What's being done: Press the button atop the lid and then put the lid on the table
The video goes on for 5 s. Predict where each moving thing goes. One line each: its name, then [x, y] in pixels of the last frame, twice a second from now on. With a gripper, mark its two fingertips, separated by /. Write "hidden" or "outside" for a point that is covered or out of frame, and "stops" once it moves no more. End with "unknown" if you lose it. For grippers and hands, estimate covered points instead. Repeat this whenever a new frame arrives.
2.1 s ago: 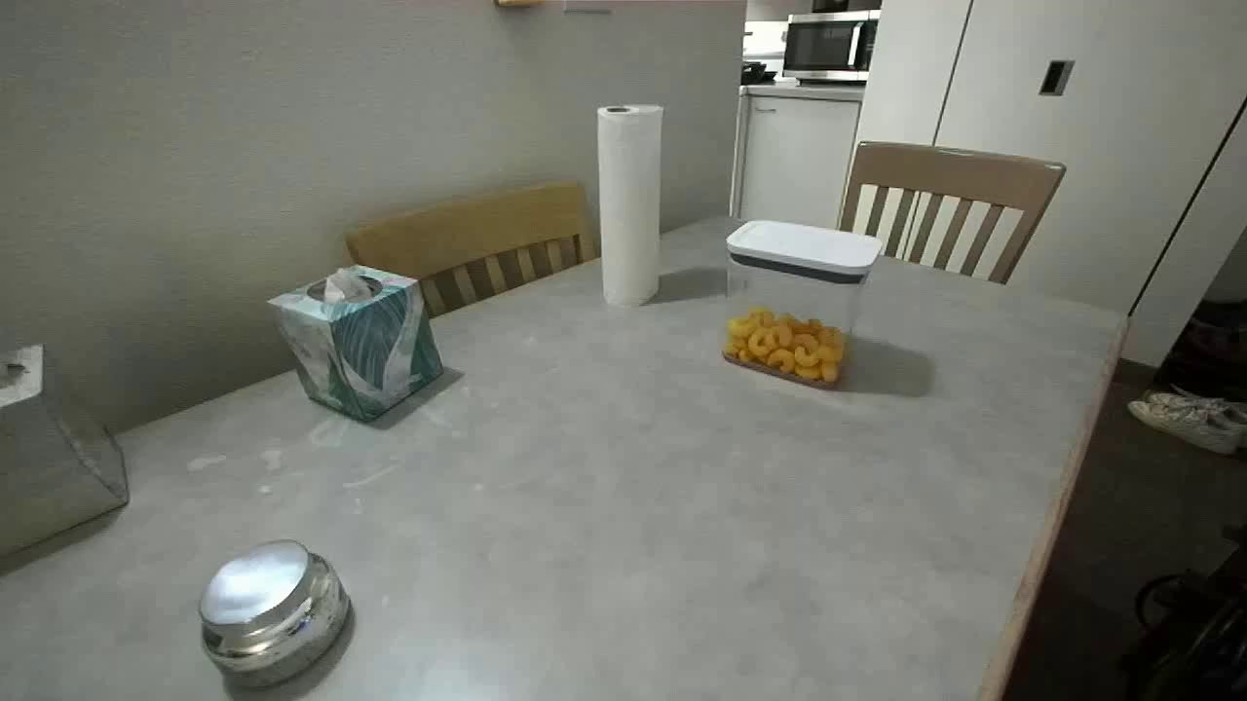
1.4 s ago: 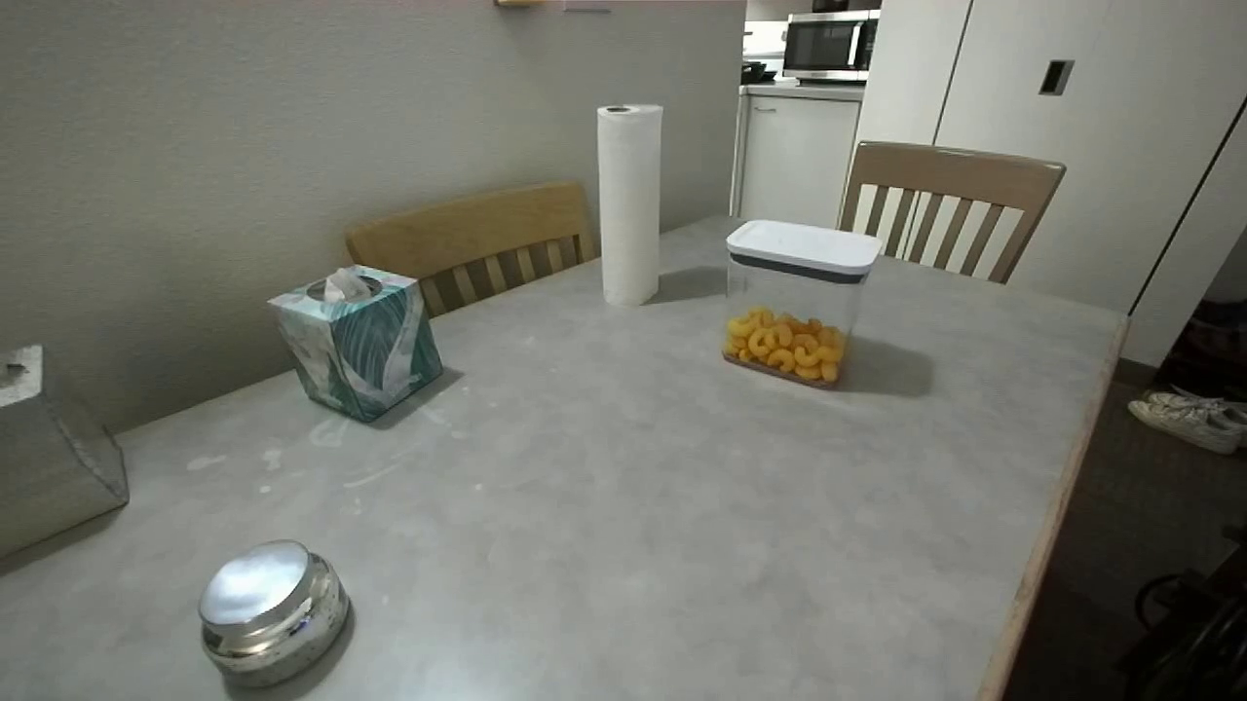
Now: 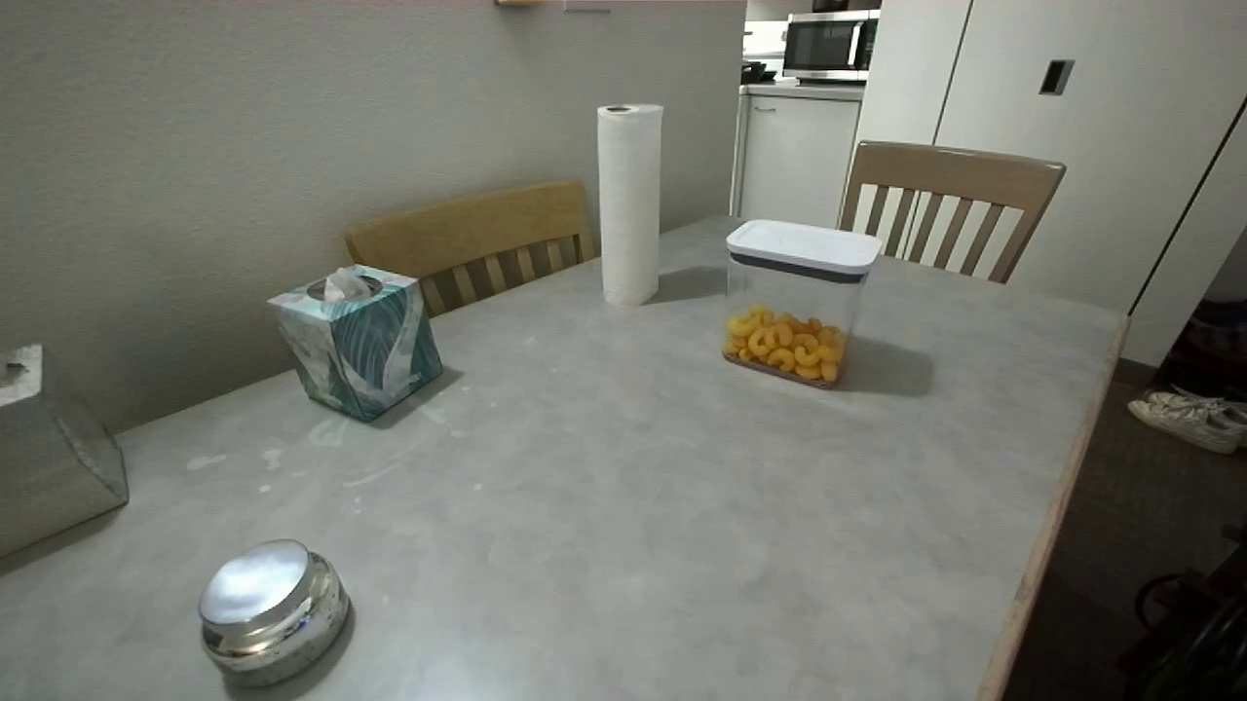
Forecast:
gripper: outside outside outside outside outside [1040, 2]/outside [937, 48]/[930, 30] [929, 46]/[921, 29] [898, 79]/[886, 69] [837, 134]/[823, 134] [808, 146]/[792, 143]

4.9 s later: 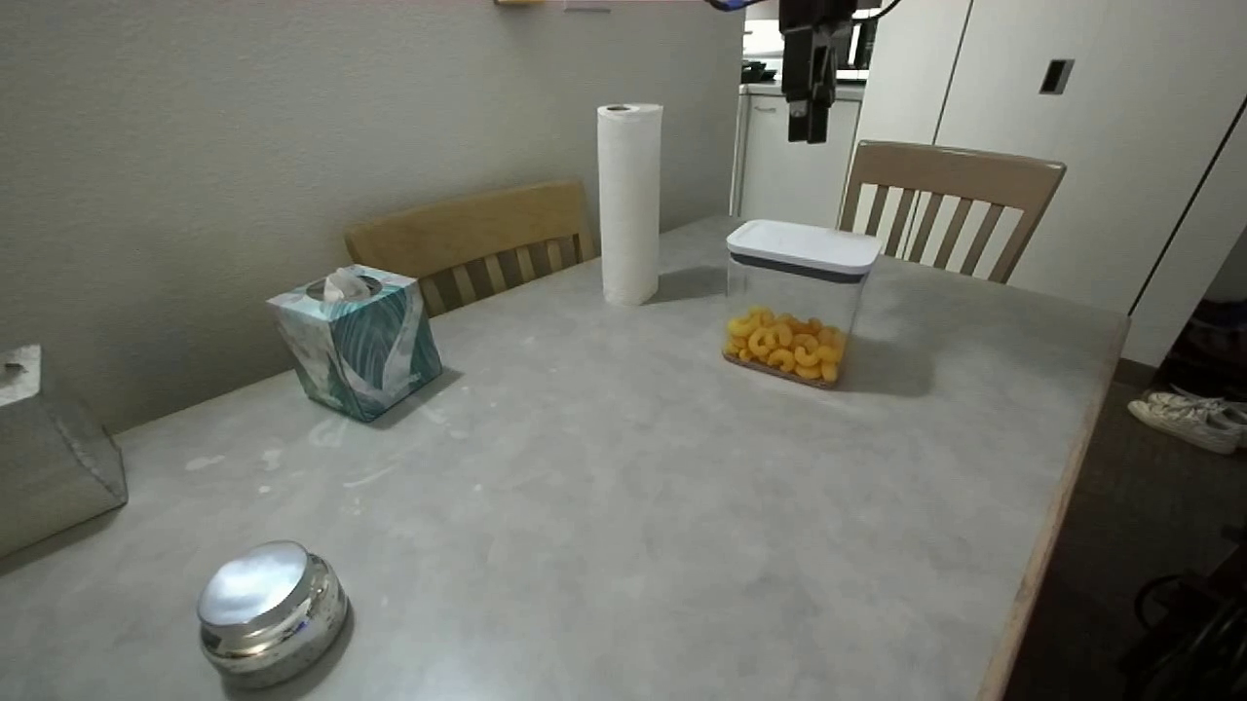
gripper: [816, 144]/[801, 144] [799, 149]/[779, 144] [798, 151]/[777, 146] [796, 168]/[782, 166] [793, 182]/[792, 182] [795, 203]/[795, 203] [810, 219]/[809, 219] [810, 241]/[810, 241] [805, 239]/[805, 240] [785, 245]/[784, 245] [789, 240]/[788, 240]

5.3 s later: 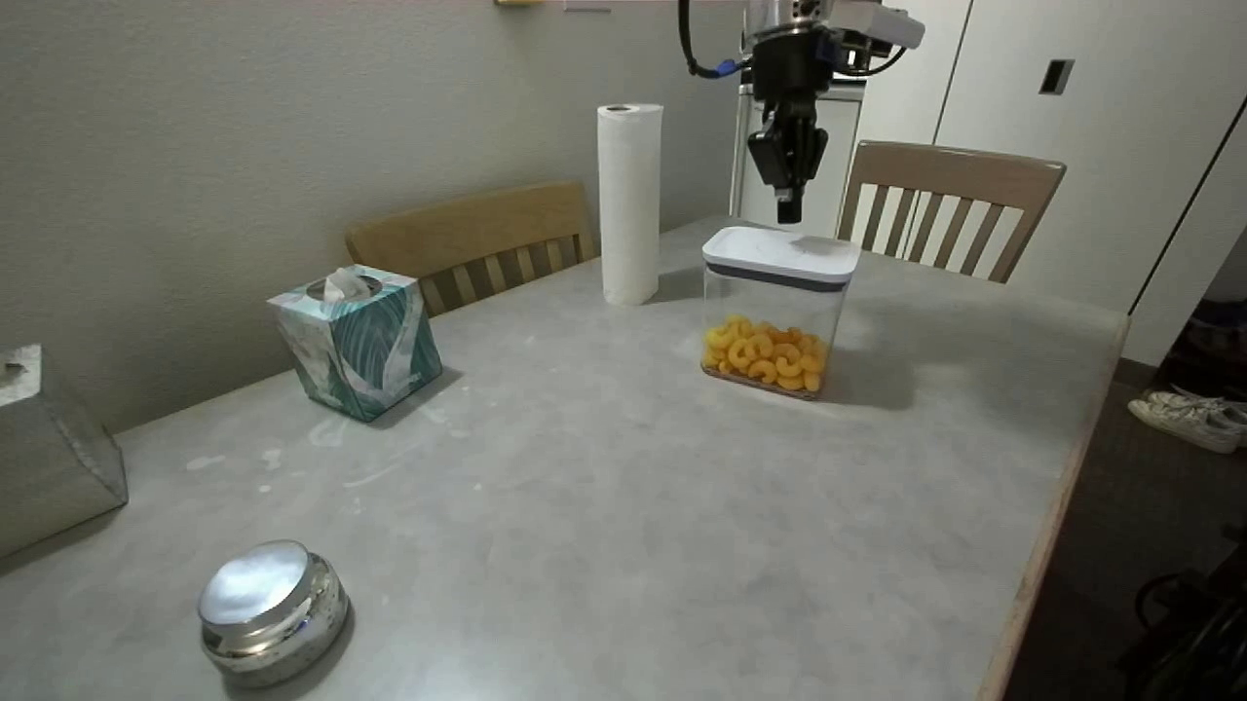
gripper: [790, 224]/[789, 224] [788, 219]/[787, 219] [779, 253]/[779, 253] [789, 218]/[789, 218] [795, 178]/[785, 180] [790, 191]/[772, 195] [773, 222]/[757, 230] [766, 223]/[746, 232] [766, 226]/[741, 236] [772, 230]/[746, 239] [797, 221]/[766, 234]

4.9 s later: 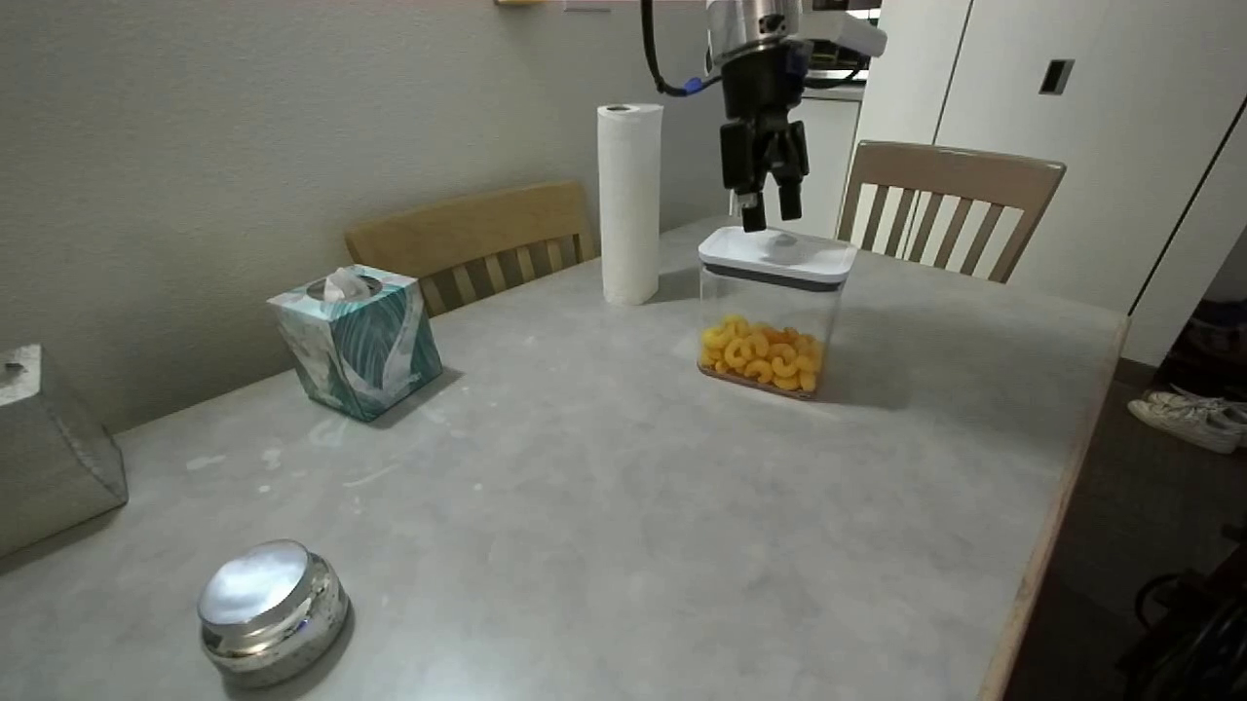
gripper: [790, 221]/[759, 232] [801, 223]/[771, 236] [814, 226]/[781, 241] [796, 214]/[762, 241] [783, 215]/[744, 243] [786, 215]/[742, 242] [780, 218]/[735, 243] [783, 224]/[738, 247] [787, 223]/[752, 247] stops

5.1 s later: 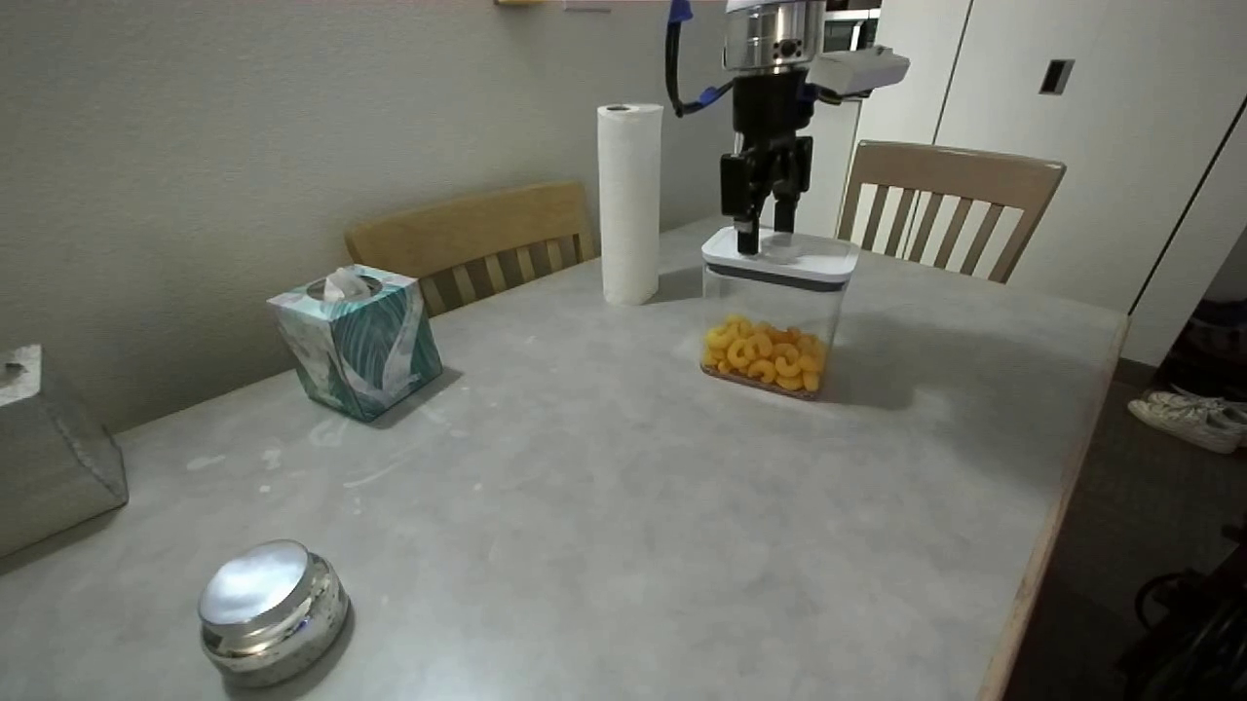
white push-button lid: [779, 257] [779, 259] [779, 259] [781, 230] [760, 198] [715, 200] [665, 229] [615, 257] [611, 293] [632, 331] [655, 349]
gripper: [782, 235]/[750, 253] [779, 241]/[758, 252] [780, 240]/[759, 252] [780, 212]/[760, 225] [765, 171]/[745, 184] [706, 169]/[685, 183] [652, 195]/[627, 207] [611, 229]/[583, 238] [605, 279]/[577, 284] [634, 312]/[614, 319] [656, 331]/[638, 339]

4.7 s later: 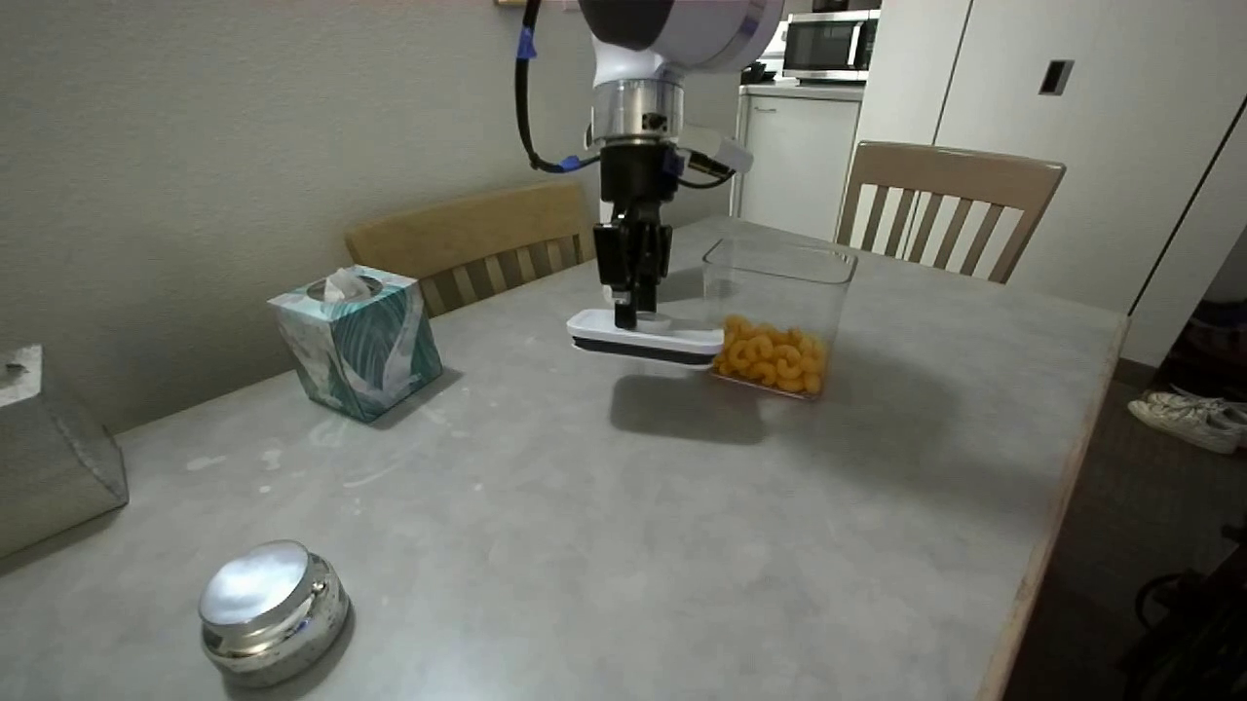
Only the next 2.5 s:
white push-button lid: [645, 339] [658, 352] [657, 352] [655, 392] [658, 405] [657, 407]
gripper: [645, 319]/[628, 326] [661, 334]/[638, 342] [661, 334]/[633, 342] [659, 318]/[613, 329] [655, 295]/[606, 305] [651, 254]/[603, 263]

